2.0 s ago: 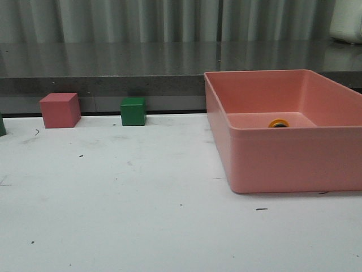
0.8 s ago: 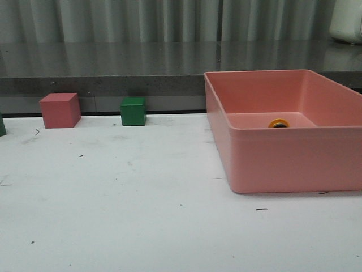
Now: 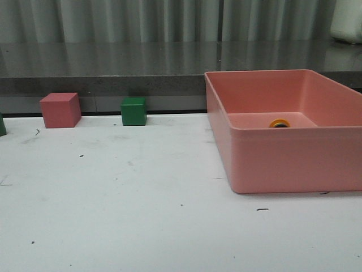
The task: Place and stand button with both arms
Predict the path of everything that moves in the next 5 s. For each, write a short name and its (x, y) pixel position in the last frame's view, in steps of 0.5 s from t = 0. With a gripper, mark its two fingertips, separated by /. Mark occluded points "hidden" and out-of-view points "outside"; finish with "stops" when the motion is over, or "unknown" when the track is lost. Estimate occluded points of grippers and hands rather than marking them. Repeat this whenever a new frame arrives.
yellow-capped push button: (283, 137) (283, 137) (283, 137) (283, 137) (283, 137) (283, 137) (286, 136) (294, 73) (243, 44) (172, 92) (101, 141)
robot's right gripper: outside outside outside outside (284, 84)/(325, 89) (265, 129)/(301, 133) (273, 139)/(294, 141) (280, 80)/(302, 83) (122, 13)/(151, 21) (24, 133)/(57, 134) (81, 146)/(107, 147)

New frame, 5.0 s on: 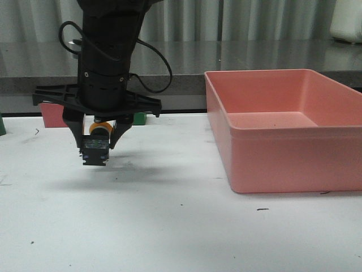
yellow-capped push button: (97, 144) (89, 164) (83, 164) stops
robot's left gripper: outside outside outside outside outside outside outside outside outside (13, 86)/(67, 77) (54, 142)/(103, 138)
robot's right gripper: (82, 146)/(108, 147) (74, 164)/(100, 167) (49, 108)/(85, 116) (69, 28)/(69, 28) outside outside outside stops

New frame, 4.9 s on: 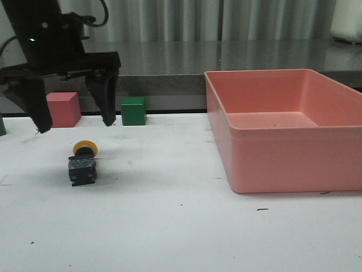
yellow-capped push button: (83, 164) (83, 164) (83, 164) (80, 164) (81, 151) (76, 118) (67, 113) (65, 128) (66, 140) (67, 152) (66, 151)
robot's left gripper: (53, 132)/(103, 126) (63, 162)/(109, 159) (59, 162)/(105, 158) (65, 171)/(103, 167) (71, 170)/(92, 168) (68, 115)/(88, 115) (70, 110)/(88, 110) (66, 123)/(84, 126) (69, 140)/(87, 144) (69, 145)/(87, 149) (68, 145)/(89, 149)

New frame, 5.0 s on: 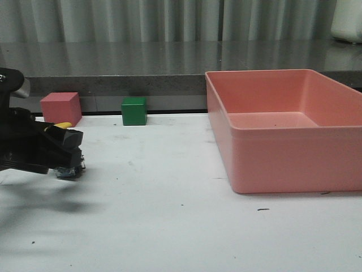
robot's left gripper: (68, 145)/(89, 149) (57, 154)/(90, 161) (52, 117)/(87, 123) (1, 32)/(41, 30) outside stops

